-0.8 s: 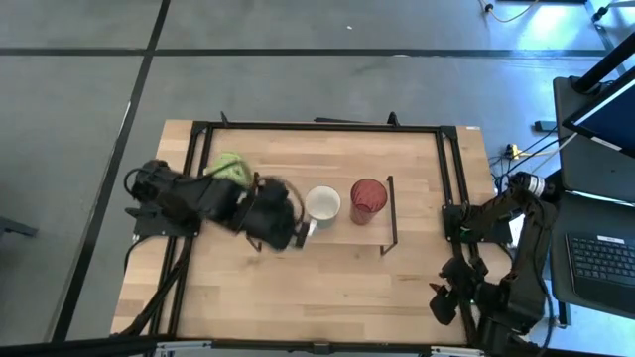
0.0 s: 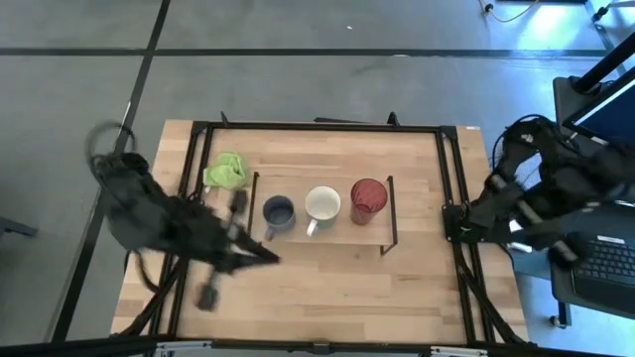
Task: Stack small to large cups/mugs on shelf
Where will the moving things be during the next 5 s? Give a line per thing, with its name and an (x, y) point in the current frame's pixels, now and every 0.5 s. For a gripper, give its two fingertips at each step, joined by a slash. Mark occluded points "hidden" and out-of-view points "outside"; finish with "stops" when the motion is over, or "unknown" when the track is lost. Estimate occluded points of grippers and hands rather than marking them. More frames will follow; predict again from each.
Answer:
robot's left gripper: (283, 257)/(283, 258) (201, 186)/(200, 187) (157, 146)/(156, 147) (163, 152)/(162, 154) (195, 178)/(195, 180) (243, 203)/(243, 206) (240, 184)/(240, 185) stops
robot's right gripper: (498, 237)/(482, 219) (483, 172)/(471, 162) (500, 159)/(488, 146) (493, 183)/(484, 169) (486, 211)/(478, 196) (441, 217)/(437, 204) (425, 197)/(426, 188) stops

